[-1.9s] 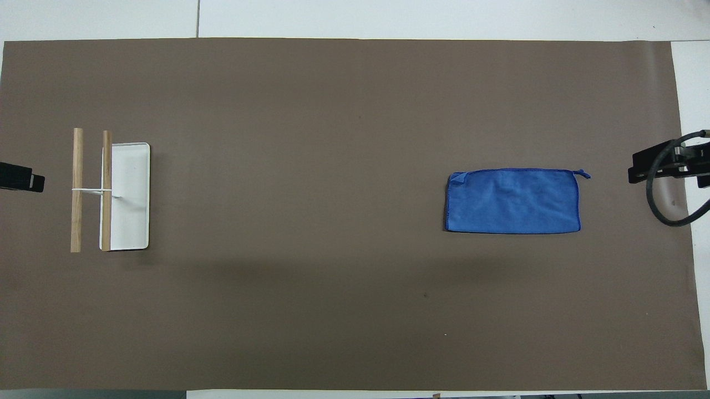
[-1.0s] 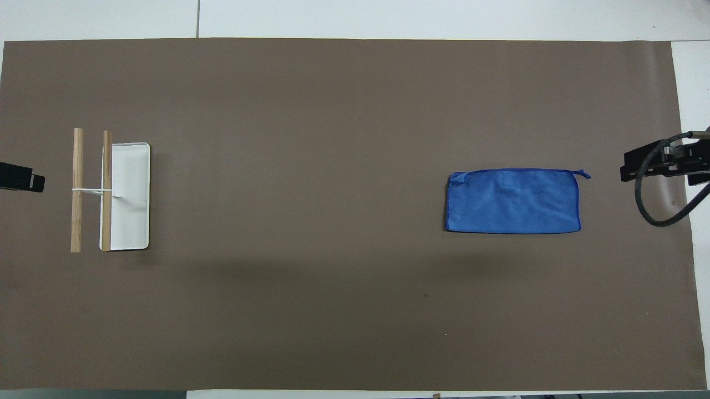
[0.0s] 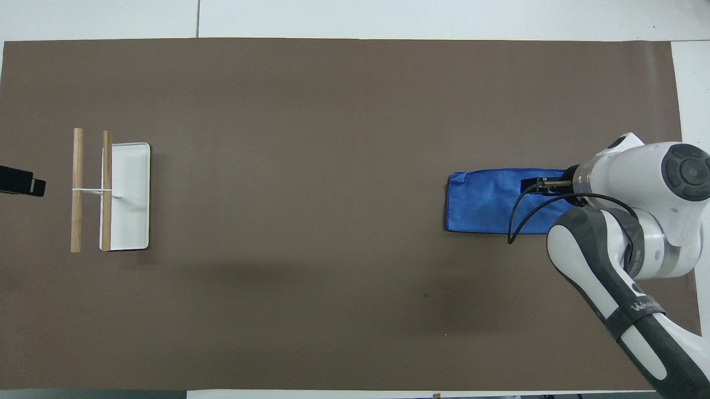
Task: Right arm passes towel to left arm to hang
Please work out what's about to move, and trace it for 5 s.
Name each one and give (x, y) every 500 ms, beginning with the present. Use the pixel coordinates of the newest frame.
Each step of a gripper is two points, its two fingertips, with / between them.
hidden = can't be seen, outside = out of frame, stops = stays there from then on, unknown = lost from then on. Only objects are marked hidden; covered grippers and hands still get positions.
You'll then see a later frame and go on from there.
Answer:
blue towel: (514, 201) (514, 201) (513, 200) (505, 199) (488, 176) (443, 141) (380, 119) (282, 115) (254, 129) (231, 139) (220, 139)
robot's left gripper: (38, 188)/outside (38, 188)/outside (38, 188)/outside (38, 188)/outside (38, 188)/outside (39, 188)/outside (53, 185)/outside (149, 171)/(97, 190) (192, 152)/(158, 195) (202, 152)/(182, 204) (209, 161)/(200, 215)
robot's right gripper: (566, 190)/(525, 189) (556, 194)/(518, 196) (544, 192)/(518, 195) (521, 194)/(520, 194) (507, 167)/(506, 167) (454, 128)/(453, 127) (393, 97)/(392, 95) (304, 86)/(303, 83) (243, 104)/(243, 101) (237, 110)/(237, 107) (226, 111)/(226, 109)

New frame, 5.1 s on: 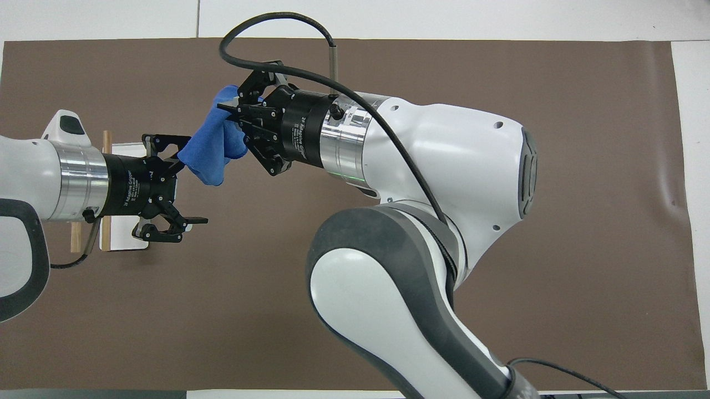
blue towel: (215, 140) (201, 148) (202, 145) (203, 145) (204, 145) (206, 142) (227, 144) (232, 163) (172, 151) (100, 148) (89, 157)
robot's left gripper: (209, 161)/(203, 215) (202, 152)/(205, 206) (206, 142)/(215, 197) (212, 137)/(223, 191) (224, 143)/(231, 178) (226, 149)/(226, 150) (214, 142)/(214, 143) (178, 135)/(178, 136) (119, 123)/(119, 124) (46, 121)/(46, 122) (21, 135)/(21, 136)
robot's right gripper: (225, 111)/(225, 109) (214, 118)/(213, 116) (214, 117)/(214, 114) (214, 117)/(214, 114) (214, 117)/(214, 114) (214, 117)/(214, 114) (243, 130)/(234, 90) (368, 130)/(333, 94) (495, 134)/(452, 119) (578, 142)/(526, 139) (692, 174)/(628, 169)

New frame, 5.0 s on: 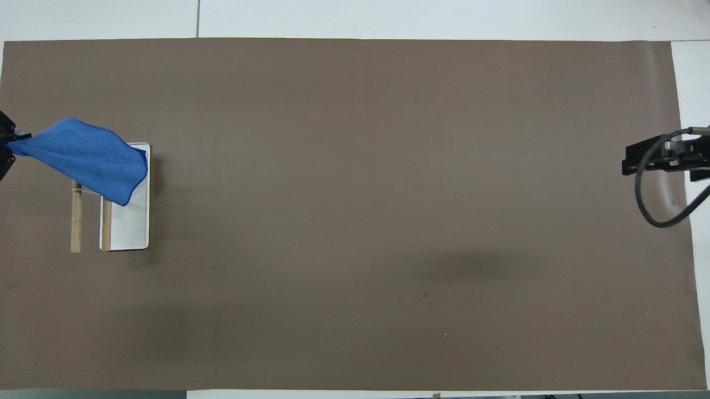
blue towel: (89, 157) (90, 165) (93, 166) (104, 167) stops
robot's left gripper: (21, 136)/(21, 136) (16, 165)/(16, 166) (24, 182)/(24, 182) (14, 165)/(12, 188) (6, 123)/outside (84, 106)/(47, 141) (93, 124)/(38, 138) (82, 150)/(24, 152) (77, 153)/(17, 153) (78, 157)/(18, 156) (80, 161)/(20, 160)

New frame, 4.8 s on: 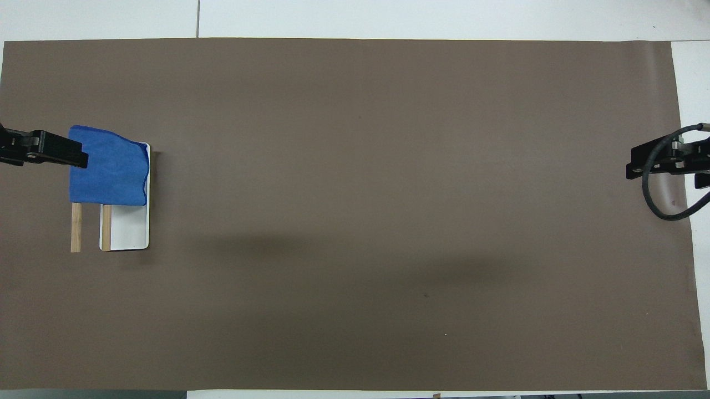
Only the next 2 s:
robot's right gripper: (696, 181)/(631, 172) (695, 180)/(631, 173) (680, 176)/(616, 169) (680, 175)/(616, 169) (685, 177)/(620, 173)

